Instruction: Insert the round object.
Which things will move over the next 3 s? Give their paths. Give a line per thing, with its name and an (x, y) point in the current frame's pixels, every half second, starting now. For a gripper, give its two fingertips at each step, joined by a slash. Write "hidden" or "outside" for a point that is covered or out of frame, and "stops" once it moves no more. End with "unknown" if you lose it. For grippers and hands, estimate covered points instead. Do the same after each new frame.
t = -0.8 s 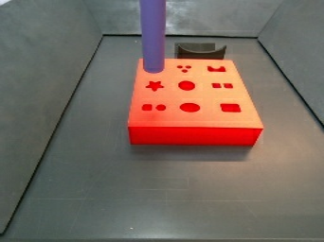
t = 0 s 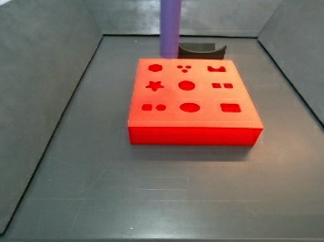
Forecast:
purple round peg: (170, 15) (187, 31) (192, 38) (192, 44) (193, 52) (195, 63) (196, 70)
gripper: outside outside outside/(186, 1) (203, 9)/(183, 12) (205, 18)/(185, 20) (208, 33)/(190, 35) (209, 42)/(191, 44)

